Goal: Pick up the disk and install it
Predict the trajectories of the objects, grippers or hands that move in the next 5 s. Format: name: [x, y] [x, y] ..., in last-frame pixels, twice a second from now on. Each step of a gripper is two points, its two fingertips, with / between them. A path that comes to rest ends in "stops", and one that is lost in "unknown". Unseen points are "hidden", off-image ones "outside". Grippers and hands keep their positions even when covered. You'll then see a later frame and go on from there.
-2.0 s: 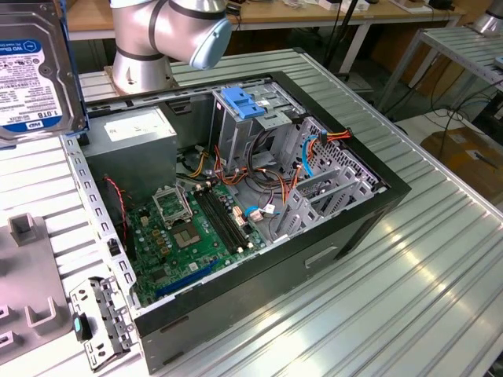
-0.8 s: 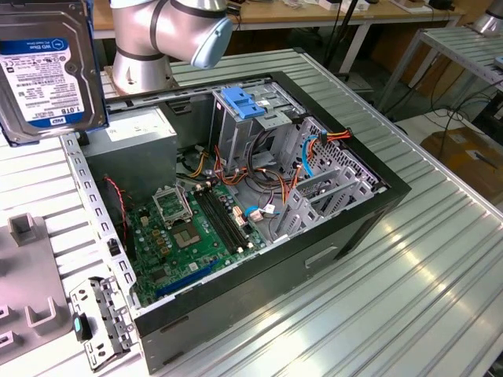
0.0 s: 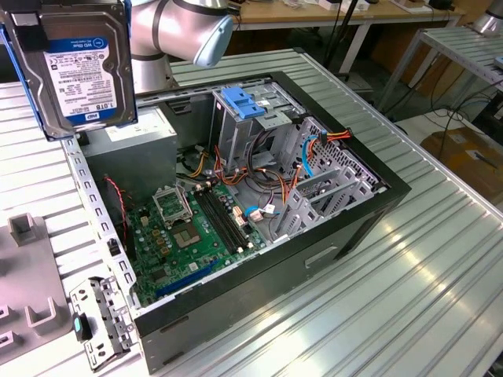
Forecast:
hard disk in blue caddy: [73, 68] [80, 70] [88, 71] [106, 70] [124, 69] [142, 68] [160, 68] [160, 68] [161, 69] stops
gripper: [34, 40]/[39, 54] [41, 44]/[47, 58] [58, 44]/[64, 58] [86, 43]/[93, 56] [105, 42]/[113, 55] [123, 41]/[132, 53] [130, 40]/[139, 53] [131, 40]/[140, 53] [131, 41]/[140, 54] [132, 42]/[141, 55] [134, 44]/[143, 57]

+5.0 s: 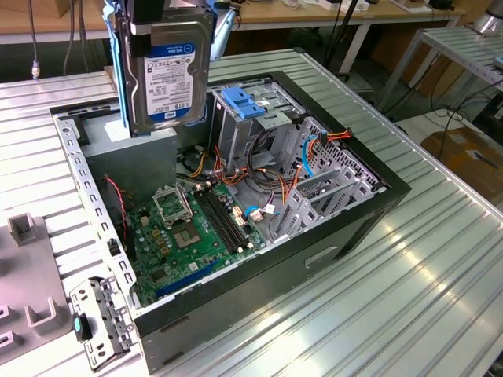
hard disk in blue caddy: [163, 72] [166, 77] [170, 81] [174, 86] [178, 91] [182, 95] [186, 100] [190, 105] [197, 107] [202, 108] [207, 107]
gripper: [134, 44]/[143, 57] [137, 48]/[146, 61] [140, 52]/[150, 66] [143, 56]/[152, 70] [146, 61]/[156, 75] [151, 67]/[161, 82] [155, 72]/[166, 88] [159, 78]/[171, 94] [165, 81]/[176, 97] [174, 80]/[186, 96] [183, 79]/[195, 94]

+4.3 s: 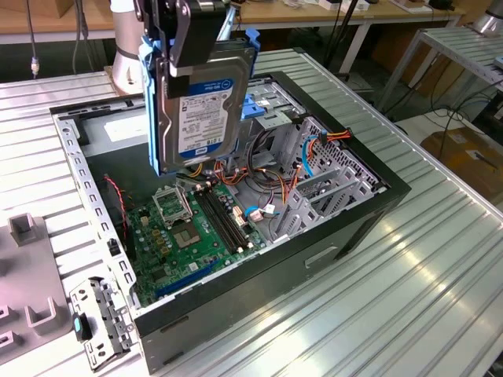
hard disk in blue caddy: [200, 108] [205, 108] [209, 107] [214, 106] [215, 108] [217, 110] [224, 111] [235, 111] [253, 108] [265, 105] [271, 112]
gripper: [170, 81]/[181, 96] [180, 79]/[192, 95] [183, 79]/[195, 94] [183, 79]/[195, 94] [184, 80]/[196, 96] [187, 83]/[199, 99] [194, 85]/[206, 101] [213, 83]/[226, 98] [232, 81]/[245, 95] [242, 80]/[255, 94] [248, 87]/[262, 102]

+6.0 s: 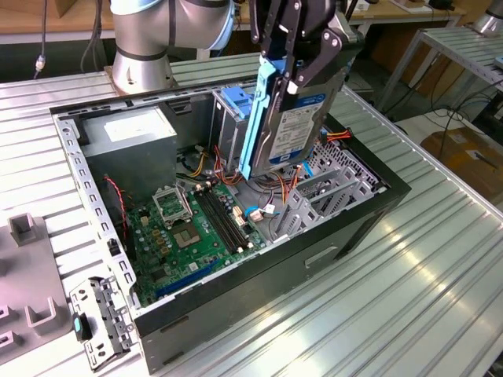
hard disk in blue caddy: [293, 117] [304, 116] [313, 116] [321, 120] [329, 123] [337, 124] [342, 129] [344, 137] [344, 140] [343, 142] [342, 144]
gripper: [271, 93]/[285, 108] [285, 91]/[299, 105] [295, 94]/[310, 108] [304, 99]/[319, 114] [314, 100]/[329, 114] [325, 100]/[340, 113] [331, 103]/[346, 117] [334, 113]/[349, 127] [334, 116]/[349, 129] [334, 118]/[348, 131] [333, 120]/[347, 133]

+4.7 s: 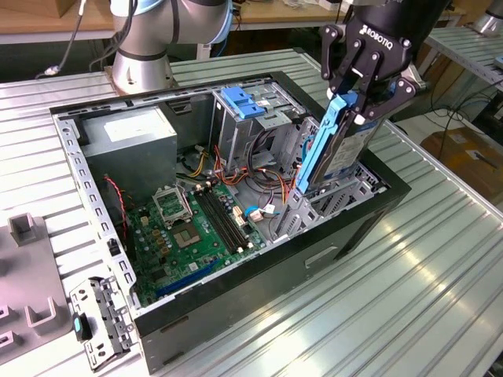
hard disk in blue caddy: [343, 143] [342, 145] [341, 146] [341, 146] [341, 146] [342, 146] [342, 146] [342, 146] [343, 147] [343, 147] [337, 160]

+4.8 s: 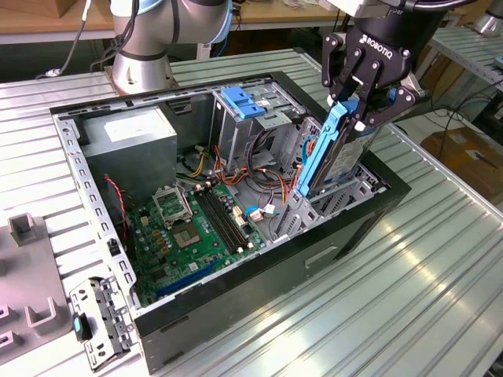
hard disk in blue caddy: [343, 148] [327, 178] [314, 203] stops
gripper: [333, 124]/[348, 137] [333, 124]/[348, 137] [331, 124]/[349, 141] [328, 130]/[346, 147] [330, 142]/[336, 148] [330, 150]/[330, 151] [327, 157]/[327, 157] [320, 170]/[320, 170] [319, 171]/[320, 171] [317, 175]/[318, 175] [317, 175]/[317, 175]

